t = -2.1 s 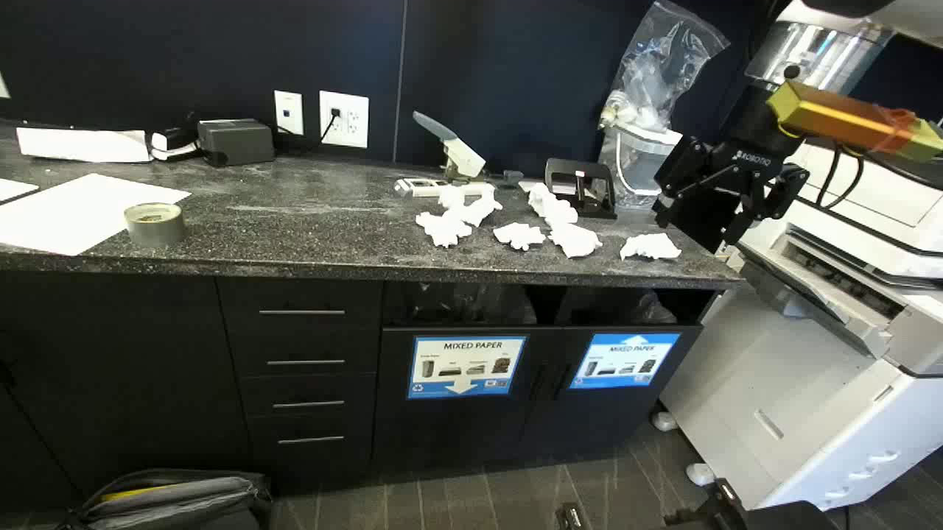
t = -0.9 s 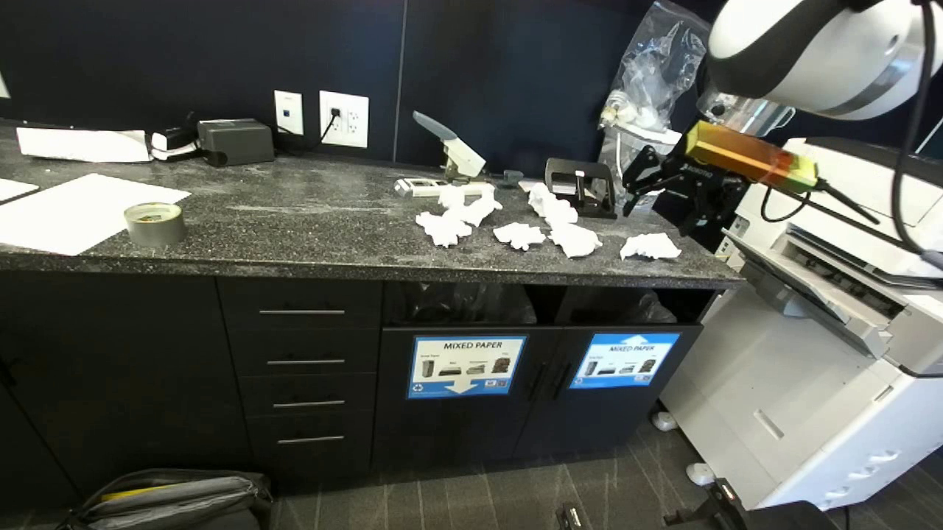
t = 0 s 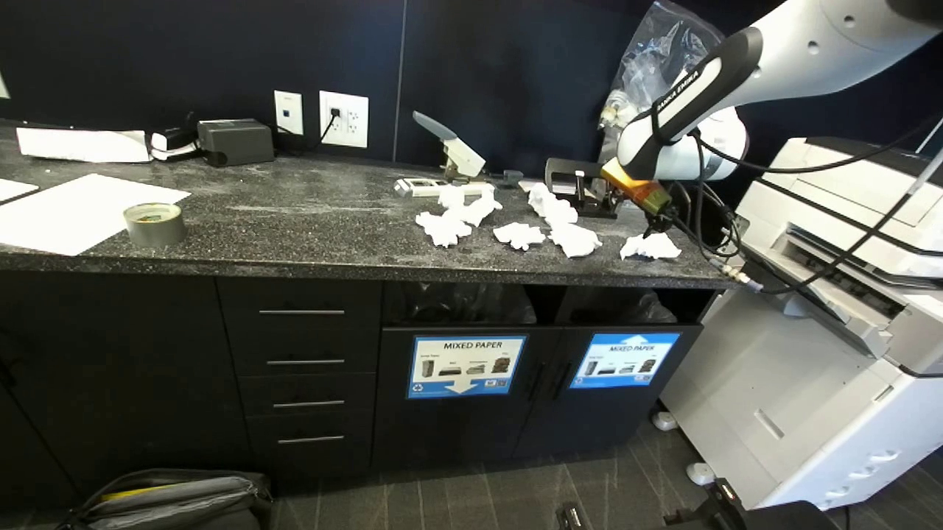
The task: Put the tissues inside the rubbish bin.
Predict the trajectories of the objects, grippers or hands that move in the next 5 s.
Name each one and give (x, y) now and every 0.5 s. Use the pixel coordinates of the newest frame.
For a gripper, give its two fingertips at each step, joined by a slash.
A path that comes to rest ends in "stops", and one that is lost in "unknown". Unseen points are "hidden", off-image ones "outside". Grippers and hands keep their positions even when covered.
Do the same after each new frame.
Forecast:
crumpled white tissue: (650, 246) (650, 246) (650, 246) (650, 246) (648, 245) (647, 245) (651, 247) (664, 263) (688, 292) (681, 344) (660, 336)
gripper: (646, 235)/(616, 213) (654, 241)/(632, 219) (659, 247)/(641, 226) (659, 256)/(642, 236) (649, 252)/(641, 242) (647, 250)/(643, 247) (657, 250)/(651, 248) (664, 267)/(658, 267) (684, 300)/(677, 300) (675, 351)/(670, 351) (638, 352)/(635, 353)

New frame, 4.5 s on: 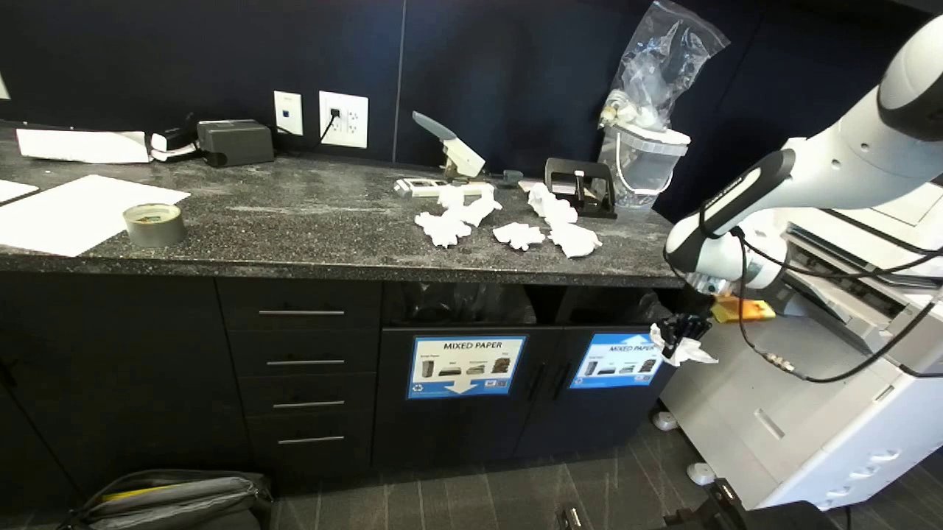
crumpled white tissue: (681, 347) (658, 335) (635, 323) (620, 314) (618, 310) (614, 309) (607, 308) hidden hidden hidden hidden
gripper: (673, 354)/(669, 355) (635, 350)/(632, 351) (611, 327)/(607, 329) (613, 316)/(609, 316) (611, 308)/(607, 308) (610, 307)/(605, 306) (611, 308)/(593, 308) (619, 311)/(593, 313) (633, 308)/(606, 312) (673, 312)/(643, 314) (680, 292)/(649, 294)

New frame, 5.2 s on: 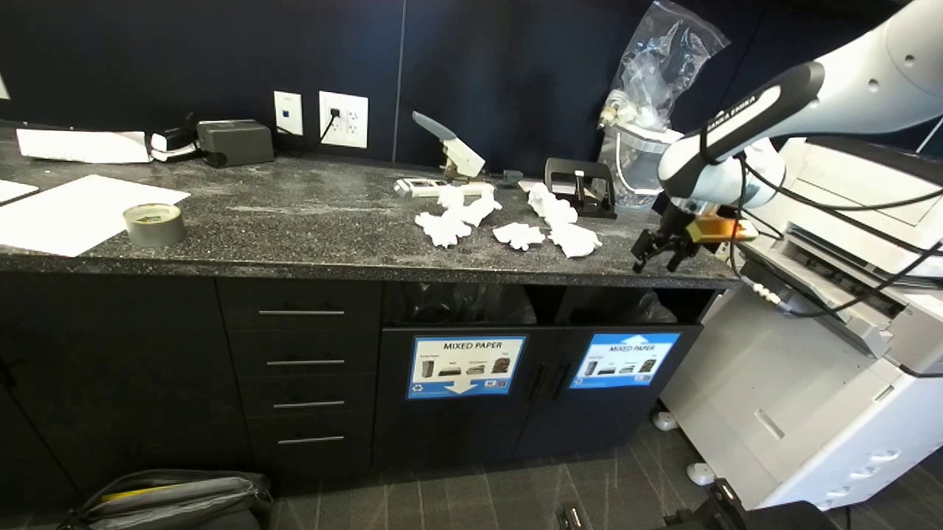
crumpled white tissue: (575, 240) (575, 240) (575, 240) (575, 240) (575, 240) (580, 242) (589, 243) (595, 246) (603, 247) (619, 261) (633, 284)
gripper: (669, 269)/(638, 271) (614, 206)/(584, 211) (582, 202)/(557, 212) (584, 213)/(563, 225) (587, 223)/(568, 236) (589, 236)/(572, 248) (593, 245)/(583, 250) (594, 248)/(591, 249) (604, 246)/(600, 247) (621, 261)/(616, 262) (633, 280)/(629, 280)

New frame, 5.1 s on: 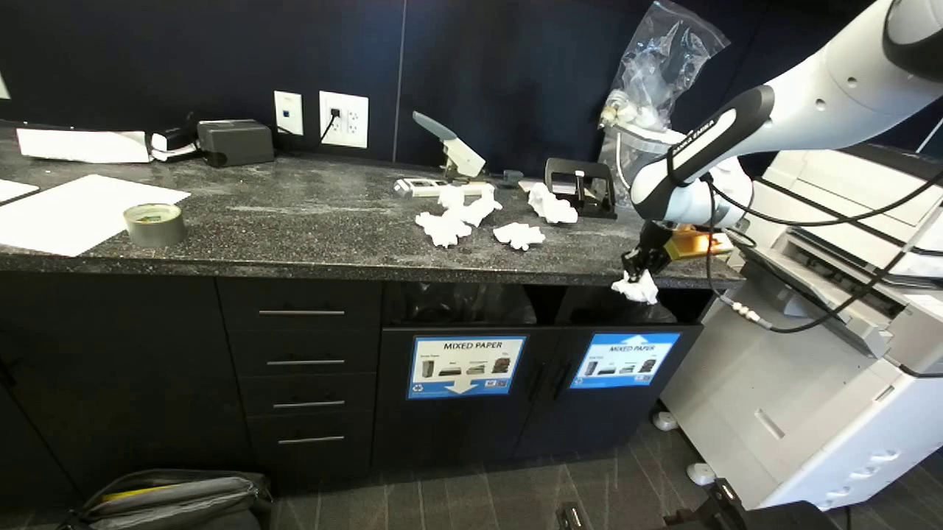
crumpled white tissue: (635, 287) (629, 303) (624, 319) (618, 327) (612, 318) (605, 310) (599, 306) (594, 311) hidden hidden hidden
gripper: (636, 284)/(631, 285) (635, 311)/(631, 312) (627, 320)/(624, 321) (616, 324)/(612, 325) (613, 307)/(609, 306) (611, 302)/(608, 300) (604, 299)/(600, 297) (606, 310)/(590, 301) (623, 308)/(597, 291) (617, 314)/(588, 304) (636, 309)/(606, 305)

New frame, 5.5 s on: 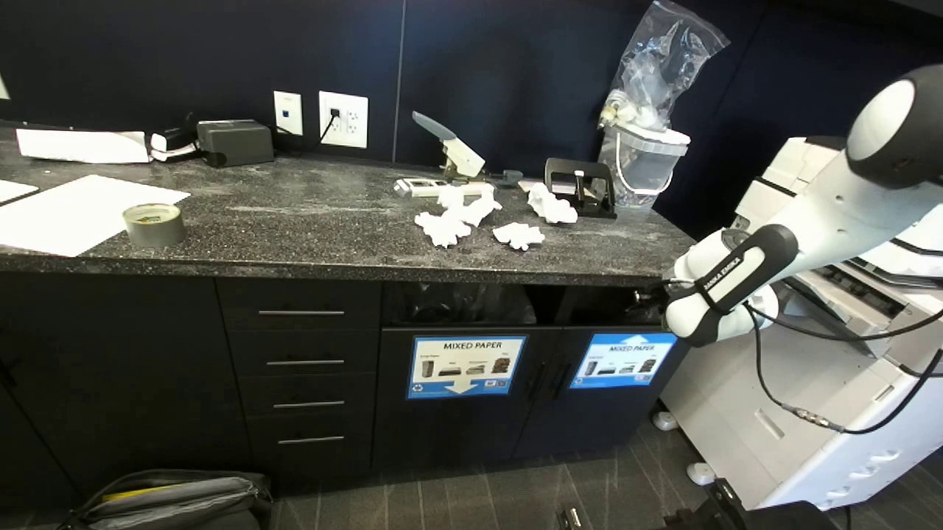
crumpled white tissue: (551, 206) (551, 206) (551, 206) (551, 206) (551, 206) (551, 206) (551, 206) (551, 206) (554, 208) (559, 211) (569, 218)
gripper: (657, 311)/(625, 312) (643, 265)/(610, 268) (587, 193)/(555, 198) (564, 187)/(537, 196) (564, 196)/(540, 208) (566, 195)/(541, 208) (571, 199)/(544, 210) (573, 204)/(549, 208) (569, 204)/(562, 205) (562, 215)/(559, 216) (573, 219)/(570, 220)

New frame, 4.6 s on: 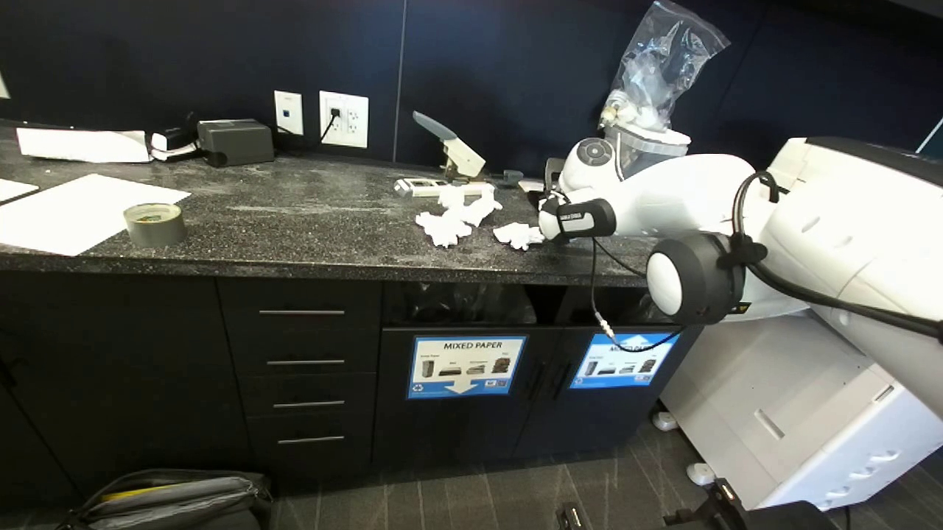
crumpled white tissue: (561, 212) (570, 220) (572, 230) (587, 237) (611, 252) (633, 273) (639, 302) (644, 329) (617, 319) (605, 316) (602, 306)
gripper: (563, 216)/(560, 217) (574, 220)/(571, 221) (576, 226)/(574, 227) (591, 230)/(588, 231) (620, 254)/(617, 254) (647, 267)/(644, 267) (654, 290)/(651, 290) (653, 333)/(651, 334) (623, 321)/(621, 322) (612, 324)/(609, 324) (603, 310)/(600, 309)

